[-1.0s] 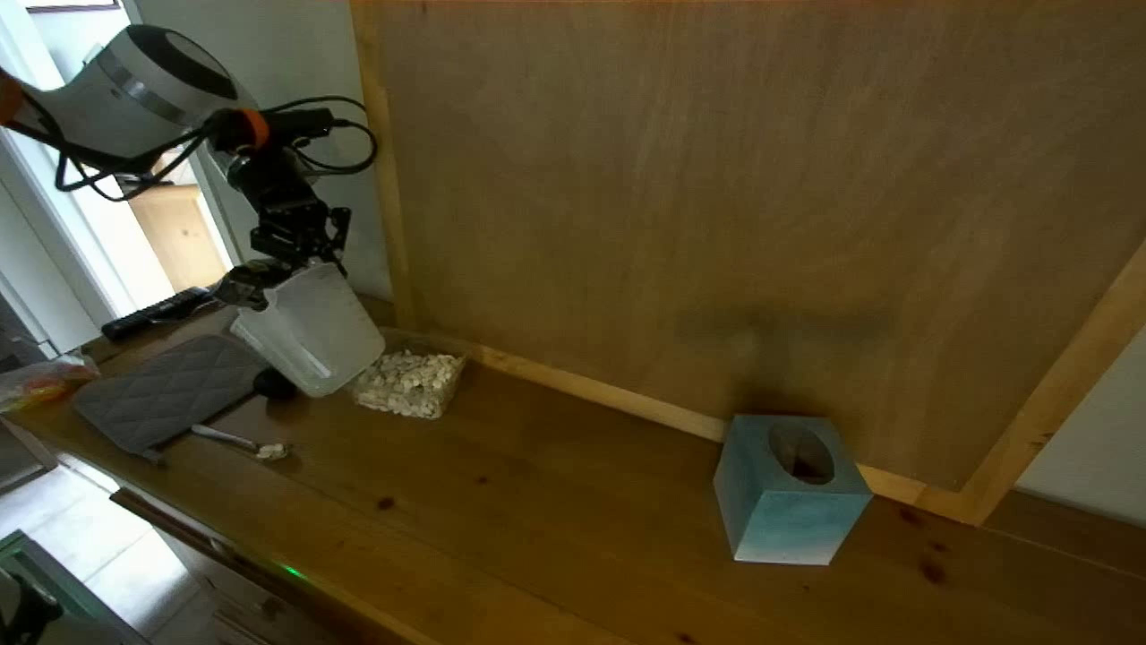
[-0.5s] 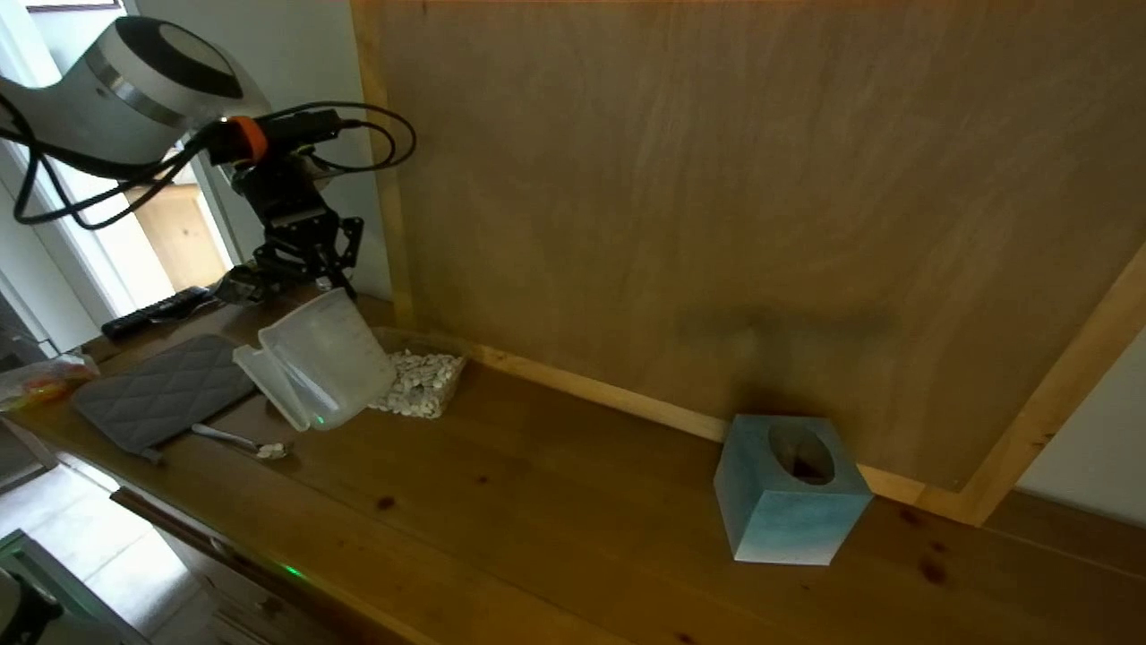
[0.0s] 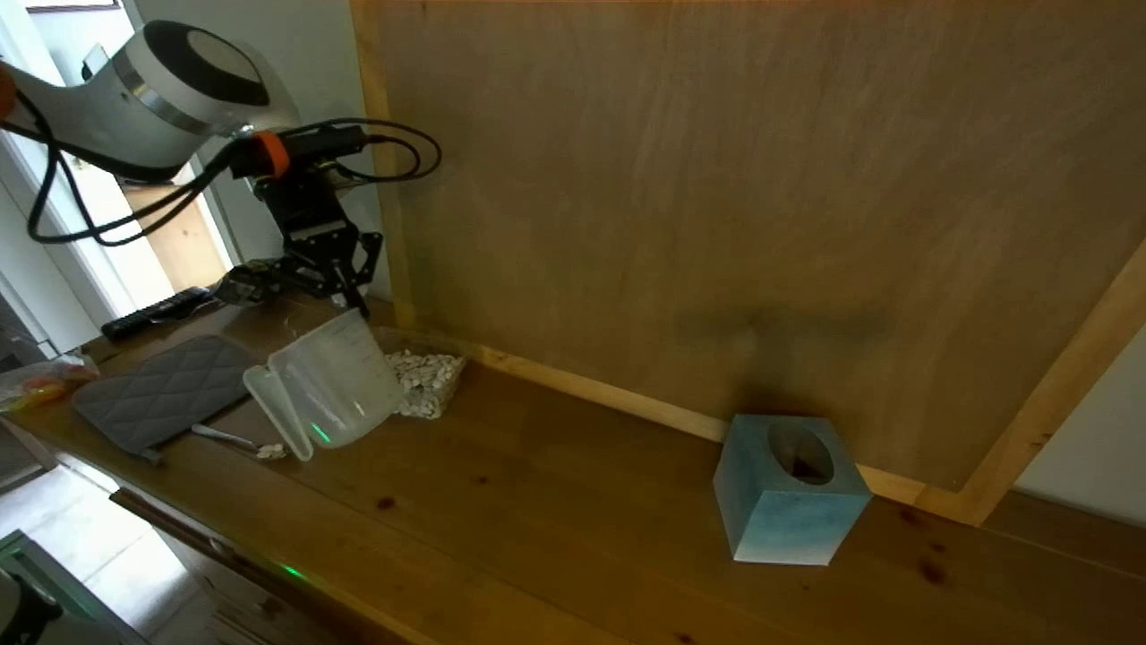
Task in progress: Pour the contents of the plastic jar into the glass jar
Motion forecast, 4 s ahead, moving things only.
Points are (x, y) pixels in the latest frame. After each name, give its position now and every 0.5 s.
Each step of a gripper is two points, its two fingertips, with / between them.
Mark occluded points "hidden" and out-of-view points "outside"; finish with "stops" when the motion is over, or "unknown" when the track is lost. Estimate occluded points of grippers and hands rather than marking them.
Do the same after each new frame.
translucent plastic measuring jug: (331, 382) (369, 415) (364, 428) (353, 446) (349, 459) (351, 460) (354, 459) (359, 457) (365, 455)
gripper: (365, 314)/(362, 315) (416, 352)/(413, 353) (417, 379)/(414, 380) (410, 406)/(407, 406) (410, 426)/(407, 426) (409, 431)/(403, 431) (428, 410)/(380, 412) (434, 379)/(356, 382) (381, 369)/(304, 366)

